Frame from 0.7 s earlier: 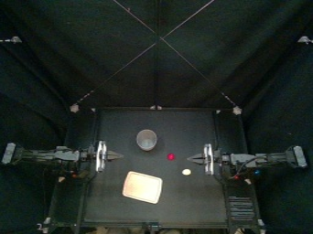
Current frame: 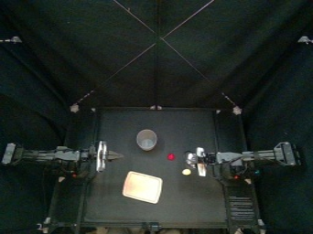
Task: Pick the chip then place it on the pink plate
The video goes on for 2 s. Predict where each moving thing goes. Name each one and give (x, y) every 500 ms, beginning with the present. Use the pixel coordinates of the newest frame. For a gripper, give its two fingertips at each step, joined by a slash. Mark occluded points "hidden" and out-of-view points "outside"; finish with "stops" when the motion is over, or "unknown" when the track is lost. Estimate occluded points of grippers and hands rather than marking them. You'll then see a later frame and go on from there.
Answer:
right gripper: (185, 156)/(185, 154) (183, 171)/(184, 164) (181, 186)/(183, 173) (183, 186)/(186, 172) (184, 185)/(188, 172)

